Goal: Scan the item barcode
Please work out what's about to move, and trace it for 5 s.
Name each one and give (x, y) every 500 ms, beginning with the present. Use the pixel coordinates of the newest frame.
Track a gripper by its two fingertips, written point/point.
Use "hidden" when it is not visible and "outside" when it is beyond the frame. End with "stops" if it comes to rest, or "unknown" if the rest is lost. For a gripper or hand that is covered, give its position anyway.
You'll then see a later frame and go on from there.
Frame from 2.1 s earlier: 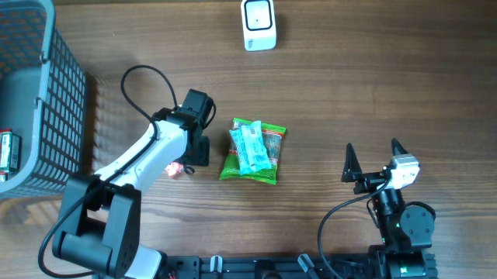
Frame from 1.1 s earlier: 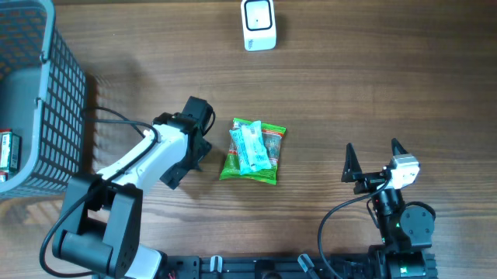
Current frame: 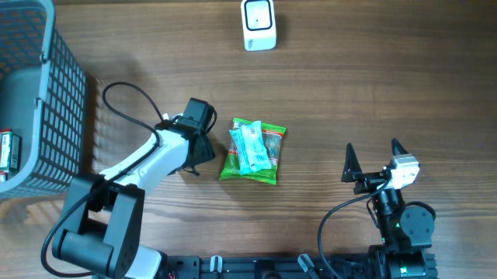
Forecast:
small red packet: hidden hidden (189, 150) (189, 150) (189, 150) (200, 148) (209, 145) (216, 143) stops
robot's left gripper: (174, 163)/(202, 153) (174, 163)/(199, 156) (163, 150)/(194, 137) (152, 137)/(161, 133) (165, 152)/(165, 151) (181, 155)/(184, 154) (193, 152)/(195, 150) (198, 153)/(202, 150) (194, 153)/(201, 149) (76, 27)/(107, 4) outside/(4, 75)

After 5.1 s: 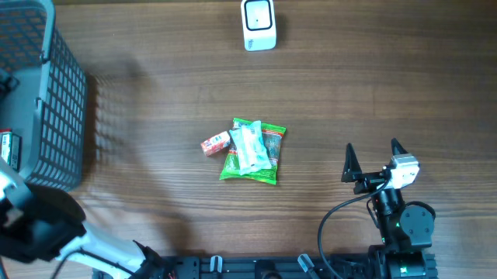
dark green and white box: (9, 152) (9, 152) (9, 152) (10, 152) (16, 151) (20, 147) (23, 143) (25, 135) (23, 137) (13, 130) (24, 101)
red stick sachet: (2, 155) (2, 155) hidden hidden (8, 151) (13, 147) (16, 143) (20, 138) (21, 139) (17, 137) hidden
robot's left gripper: outside/(12, 86) outside/(35, 116) outside/(19, 137) outside/(32, 142) (12, 155)/(35, 139) (15, 148)/(36, 131) (22, 144)/(49, 128) (6, 145)/(39, 129) (24, 147)/(41, 139) (32, 139)/(37, 136) outside

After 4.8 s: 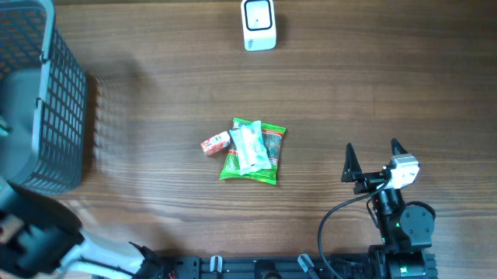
dark green and white box: (0, 122) (59, 68) (158, 104) (180, 131) (193, 147) stops
red stick sachet: hidden (23, 43) (141, 89) (165, 119) (179, 137) stops
robot's left gripper: outside (52, 48)/(55, 45) (176, 109)/(179, 109) (178, 139)/(201, 134) (138, 101)/(175, 89) (110, 110)/(145, 91) stops
robot's right gripper: (349, 145)/(390, 139) (349, 145)/(390, 139) (349, 145)/(391, 139) (349, 145)/(391, 139) (349, 145)/(391, 139) (349, 145)/(391, 139) (349, 145)/(391, 139) (349, 145)/(389, 141) (350, 100)/(394, 96) (316, 98)/(333, 100) (274, 123)/(288, 123)

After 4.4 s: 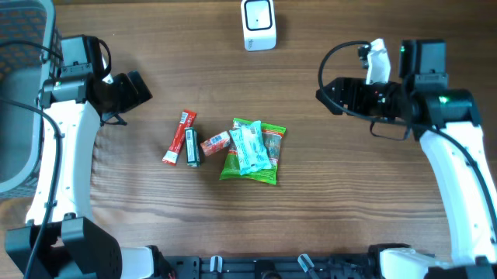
light teal packet: (251, 147) (251, 147) (251, 147) (251, 147) (249, 147) (247, 147) (249, 146) (276, 146) (294, 146) (292, 143) (290, 136)
robot's right gripper: (318, 94)/(342, 95) (278, 117)/(294, 117) (256, 144)/(270, 142) (257, 159)/(271, 158) (247, 163)/(262, 161) (248, 158)/(260, 158) (255, 159)/(256, 159) (277, 134)/(278, 134) (291, 133)/(308, 130) (296, 149)/(310, 152) (294, 154)/(299, 158)

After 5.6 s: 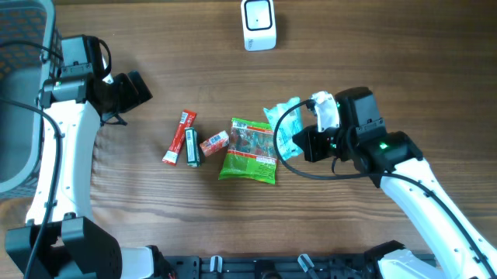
light teal packet: (287, 129) (276, 150) (269, 159) (270, 158) (271, 159) (271, 159) (271, 159) (270, 159) (269, 158) stops
robot's left gripper: (109, 111)/(145, 91) (109, 111)/(145, 91) (109, 111)/(145, 91) (109, 111)/(145, 91) (106, 93)/(141, 74) (212, 100)/(212, 100) (269, 148)/(269, 148) (267, 146)/(267, 146) (266, 146)/(266, 146) (264, 145)/(264, 145) (263, 143)/(263, 143)
robot's right gripper: (295, 138)/(296, 138) (285, 161)/(286, 161) (281, 158)/(281, 157) (268, 153)/(283, 120) (300, 125)/(331, 118) (300, 132)/(328, 135) (299, 153)/(312, 159) (281, 161)/(293, 169) (282, 159)/(290, 167) (273, 156)/(282, 162) (279, 161)/(280, 162)

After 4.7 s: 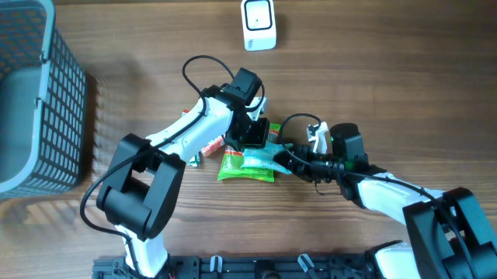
light teal packet: (267, 157) (267, 156) (266, 156) (267, 156) (267, 154) (266, 154) (261, 151) (262, 133) (304, 83) (299, 44) hidden
robot's left gripper: (264, 145)/(264, 145) (260, 131)/(260, 131) (250, 154)/(250, 154) (251, 153)/(251, 153) (251, 153)/(251, 153) (250, 153)/(250, 153) (236, 141)/(236, 141) (149, 83)/(149, 83) (111, 93)/(145, 70) stops
robot's right gripper: (276, 159)/(281, 163) (279, 161)/(280, 161) (277, 160)/(282, 162) (276, 159)/(285, 165) (272, 155)/(279, 159) (273, 156)/(275, 157) (270, 159)/(271, 159) (270, 134)/(271, 133) (316, 81)/(320, 79) (303, 41)/(306, 39) (268, 4)/(271, 1)

